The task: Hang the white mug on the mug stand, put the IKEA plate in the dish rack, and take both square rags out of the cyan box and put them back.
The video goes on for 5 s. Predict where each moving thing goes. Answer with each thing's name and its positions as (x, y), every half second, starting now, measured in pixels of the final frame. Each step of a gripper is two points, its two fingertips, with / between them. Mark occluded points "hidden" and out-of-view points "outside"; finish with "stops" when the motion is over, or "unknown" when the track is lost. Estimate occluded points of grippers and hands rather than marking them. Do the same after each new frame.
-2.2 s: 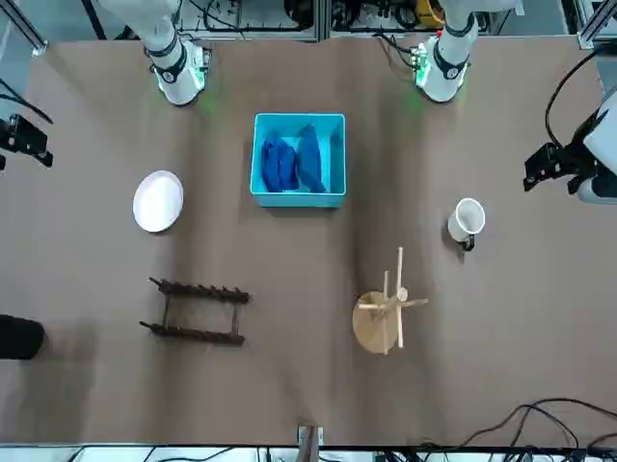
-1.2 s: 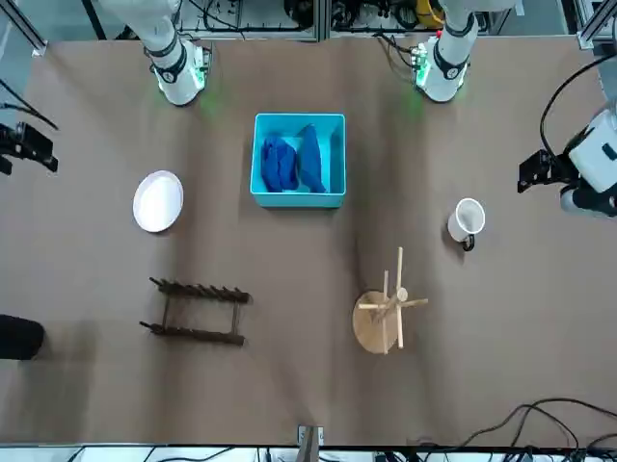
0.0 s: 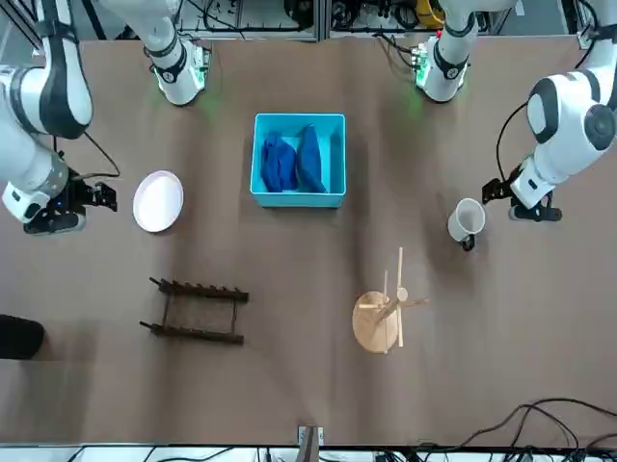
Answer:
white mug: (467, 222) (467, 222) (466, 222) (466, 222) (471, 243) (466, 271) (451, 289) (440, 291) (433, 292) (425, 290) (418, 290)
white plate: (158, 201) (158, 201) (158, 201) (158, 201) (158, 201) (158, 201) (155, 203) (153, 217) (138, 213) (124, 214) (114, 222)
left gripper: (116, 210)/(83, 214) (129, 208)/(99, 212) (134, 208)/(107, 213) (129, 212)/(103, 217) (136, 217)/(110, 221) (143, 218)/(122, 221) (142, 220)/(131, 221) (135, 227)/(128, 228) (112, 220)/(106, 222) (94, 215)/(88, 218) (86, 217)/(79, 220)
right gripper: (484, 203)/(514, 206) (470, 209)/(497, 212) (470, 213)/(490, 216) (479, 218)/(485, 220) (483, 239)/(489, 241) (479, 265)/(484, 268) (466, 280)/(471, 283) (453, 283)/(459, 285) (447, 282)/(452, 285) (438, 281)/(444, 284) (430, 281)/(437, 284)

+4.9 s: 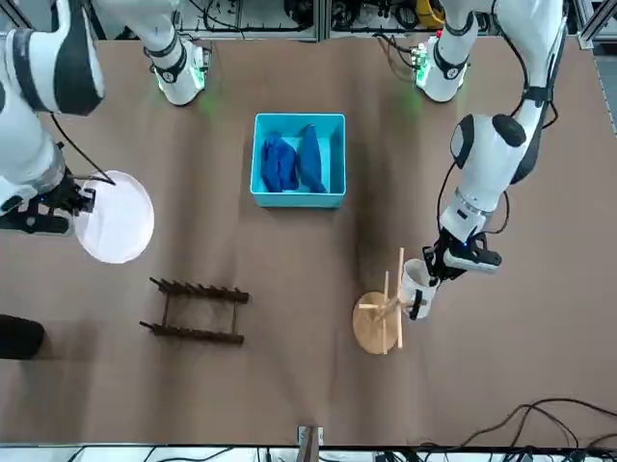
white mug: (418, 289) (415, 297) (412, 305) (409, 312) stops
white plate: (114, 217) (116, 242) (118, 267) (121, 288) (129, 295) (130, 298) (134, 300) (143, 300) (149, 300) (154, 301) (157, 302)
left gripper: (83, 213)/(76, 216) (97, 234)/(90, 237) (110, 255)/(104, 258) (124, 274)/(118, 277) (135, 280)/(129, 283) (135, 283)/(129, 286) (139, 285)/(133, 288) (148, 286)/(142, 289) (154, 286)/(147, 289) (157, 287)/(149, 289) (164, 287)/(146, 287)
right gripper: (431, 280)/(437, 283) (427, 284)/(439, 287) (423, 287)/(442, 291) (424, 284)/(451, 289) (450, 253)/(486, 261) (477, 210)/(518, 217) (491, 177)/(535, 184) (460, 160)/(498, 171) (399, 152)/(426, 166) (349, 153)/(373, 166) (311, 156)/(334, 166)

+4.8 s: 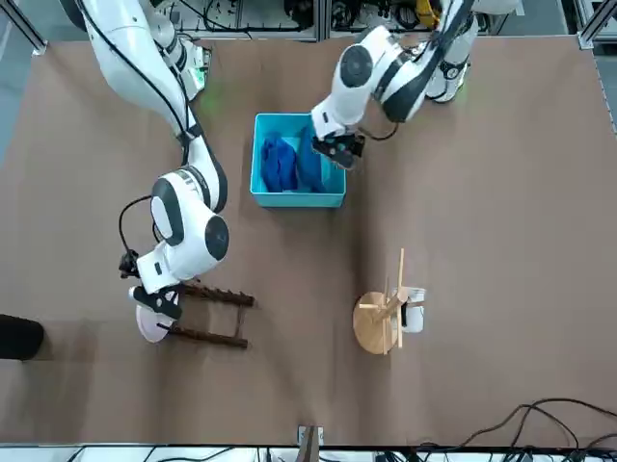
dull blue rag: (310, 161) (310, 161) (310, 161) (313, 163) (330, 162) (403, 185) (424, 215) (445, 245) (463, 270) (488, 266) (538, 240)
left gripper: (159, 288)/(150, 290) (171, 285)/(140, 282) (115, 244)/(73, 249) (54, 191)/(5, 188) (46, 176)/(0, 173) (86, 196)/(43, 194) (140, 179)/(103, 176) (194, 162)/(163, 158) (249, 144)/(224, 141) (279, 145)/(260, 145) (287, 156)/(269, 156)
right gripper: (319, 154)/(342, 166) (300, 159)/(321, 167) (302, 167)/(319, 174) (308, 167)/(314, 170) (322, 141)/(329, 143) (397, 166)/(404, 167) (419, 202)/(425, 205) (441, 239)/(447, 242) (460, 269)/(465, 273) (487, 264)/(492, 268) (539, 240)/(544, 244)

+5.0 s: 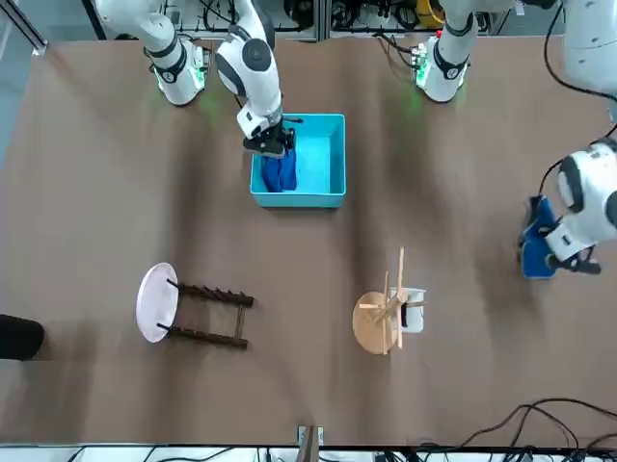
dull blue rag: (538, 240) (550, 241) (511, 267) (460, 263) (456, 245) (487, 227) (534, 216) (516, 232) (471, 247) (466, 217) (451, 189)
bright blue rag: (280, 165) (280, 165) (280, 165) (272, 167) (245, 163) (192, 168) (143, 193) (132, 206) (133, 206) (165, 209) (185, 211)
left gripper: (287, 156)/(269, 156) (286, 153)/(272, 154) (282, 154)/(276, 155) (268, 157)/(262, 158) (241, 146)/(235, 148) (180, 150)/(174, 153) (128, 177)/(122, 180) (118, 194)/(112, 196) (121, 193)/(115, 195) (163, 194)/(157, 196) (188, 196)/(182, 198)
right gripper: (539, 240)/(544, 244) (547, 237)/(551, 241) (505, 259)/(510, 263) (452, 254)/(457, 258) (452, 241)/(457, 245) (491, 224)/(496, 228) (539, 209)/(544, 213) (518, 223)/(522, 227) (466, 234)/(471, 238) (464, 202)/(470, 205) (450, 172)/(456, 175)

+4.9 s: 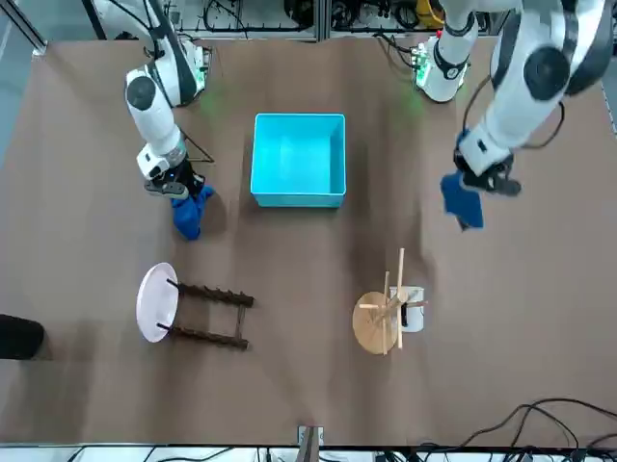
dull blue rag: (463, 193) (403, 172) (344, 151) (325, 157) (306, 163) stops
bright blue rag: (191, 211) (161, 211) (131, 212) (151, 211) (171, 210) (198, 184) (227, 152) (253, 129) (266, 141) (277, 152) (278, 158)
left gripper: (196, 195)/(190, 197) (156, 197)/(150, 199) (117, 199)/(111, 201) (141, 197)/(135, 199) (165, 195)/(159, 197) (195, 164)/(189, 166) (226, 126)/(220, 128) (254, 99)/(248, 100) (270, 115)/(265, 117) (282, 131)/(275, 133) (276, 147)/(262, 150)
right gripper: (463, 176)/(469, 179) (401, 154)/(406, 157) (338, 132)/(344, 135) (321, 138)/(327, 141) (303, 143)/(310, 147) (345, 155)/(363, 159) (401, 168)/(434, 174) (454, 179)/(499, 185) (493, 181)/(538, 186) (523, 183)/(568, 187) (521, 185)/(566, 189)

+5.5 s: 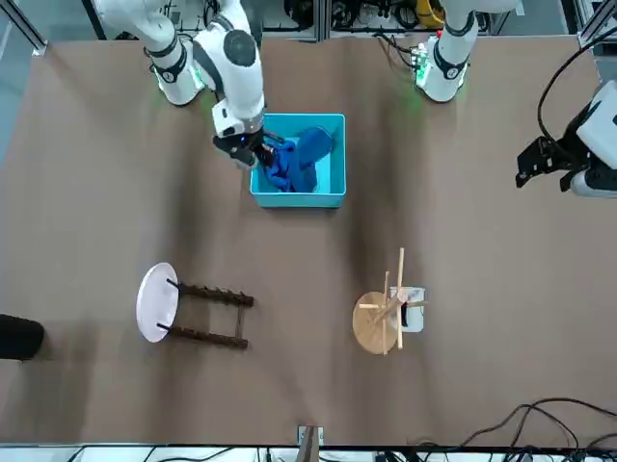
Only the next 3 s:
left gripper: (270, 164)/(250, 167) (219, 206)/(189, 209) (110, 218)/(69, 212) (56, 205)/(9, 197) (28, 169)/(0, 162) (38, 163)/(0, 157) (40, 162)/(0, 157)
right gripper: (519, 187)/(563, 191) (519, 187)/(563, 191) (517, 186)/(562, 190) (517, 186)/(562, 190) (518, 187)/(563, 191) (522, 188)/(567, 191) (535, 189)/(580, 191)

